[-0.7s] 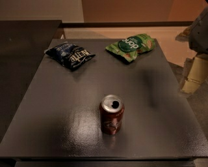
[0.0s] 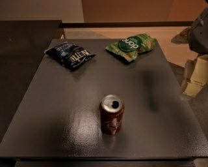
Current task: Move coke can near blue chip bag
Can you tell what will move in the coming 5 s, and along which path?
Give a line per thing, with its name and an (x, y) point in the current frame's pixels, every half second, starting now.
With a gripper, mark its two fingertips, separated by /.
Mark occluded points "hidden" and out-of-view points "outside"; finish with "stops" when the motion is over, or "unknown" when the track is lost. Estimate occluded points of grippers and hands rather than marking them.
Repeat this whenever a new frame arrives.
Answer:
red coke can: (112, 114) (112, 114) (112, 114) (112, 114) (112, 114) (112, 115) (109, 111) (103, 99) (96, 80) (90, 66) (87, 60)
robot gripper with beige fingers: (172, 40)/(185, 98) (156, 52)/(177, 115) (136, 64)/(158, 129) (119, 74)/(138, 140) (107, 79)/(124, 145) (102, 92)/(110, 133) (97, 93)/(103, 122) (92, 83)/(95, 106) (86, 64)/(86, 83) (81, 51)/(80, 66) (80, 47)/(78, 58)

